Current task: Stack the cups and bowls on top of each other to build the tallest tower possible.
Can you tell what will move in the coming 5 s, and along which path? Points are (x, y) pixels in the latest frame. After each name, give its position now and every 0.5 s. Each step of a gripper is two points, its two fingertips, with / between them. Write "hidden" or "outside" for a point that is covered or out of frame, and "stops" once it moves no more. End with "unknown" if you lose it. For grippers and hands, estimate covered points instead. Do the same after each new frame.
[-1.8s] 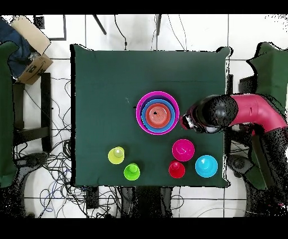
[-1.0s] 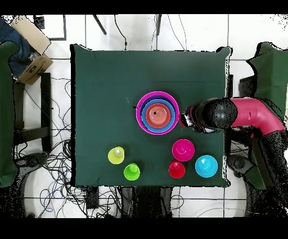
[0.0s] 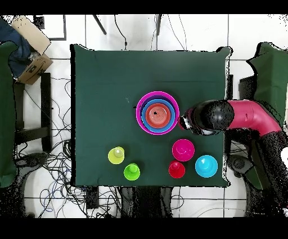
gripper: (182, 121)/(190, 118) (184, 120)/(193, 117) (182, 121)/(190, 118) (180, 121)/(188, 118) (181, 123)/(189, 121) (179, 126)/(187, 124) (178, 125)/(186, 122) (175, 120)/(183, 117) (179, 116)/(187, 113) (182, 112)/(191, 109) (182, 107)/(191, 105)

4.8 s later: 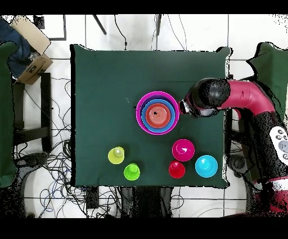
gripper: (183, 109)/(191, 106) (183, 108)/(192, 105) (192, 120)/(201, 117) (199, 132)/(208, 130) (190, 131)/(199, 129) (184, 134)/(192, 131) (184, 137)/(192, 134) (179, 140)/(187, 138) (179, 142)/(187, 140) (178, 144)/(186, 141) (182, 143)/(190, 141)

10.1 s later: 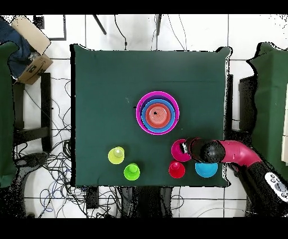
small pink bowl: (182, 151) (180, 148) (180, 145) (181, 144) (180, 136) (177, 131) (171, 128) (163, 129) (160, 132) (163, 127) (165, 119)
gripper: (181, 142)/(186, 141) (183, 143)/(184, 142) (185, 142)/(186, 142) (189, 142)/(189, 142) (190, 134)/(190, 134) (187, 129)/(187, 129) (180, 124)/(180, 124) (171, 125)/(171, 125) (168, 128)/(168, 128) (171, 124)/(171, 124) (172, 114)/(172, 114)

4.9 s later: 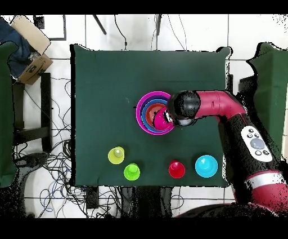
small pink bowl: (165, 119) (163, 117) (161, 116) stops
gripper: (173, 116)/(173, 116) (170, 112)/(170, 112) (169, 114)/(169, 114) (163, 116)/(171, 113) (165, 116)/(173, 113) (176, 118)/(185, 115) (181, 119)/(190, 116) (194, 123)/(204, 121) (213, 136)/(223, 134) (212, 135)/(222, 133) (205, 134)/(214, 131)

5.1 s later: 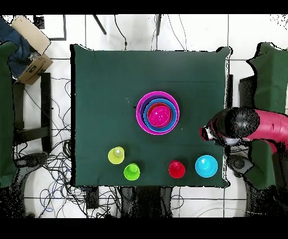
gripper: (204, 134)/(213, 131) (199, 135)/(208, 132) (203, 138)/(211, 136) (219, 152)/(228, 150) (217, 161)/(225, 159) (212, 171)/(221, 168) (205, 171)/(213, 168) (196, 168)/(203, 165) (195, 165)/(202, 162) (194, 163)/(201, 161) (192, 163)/(198, 160)

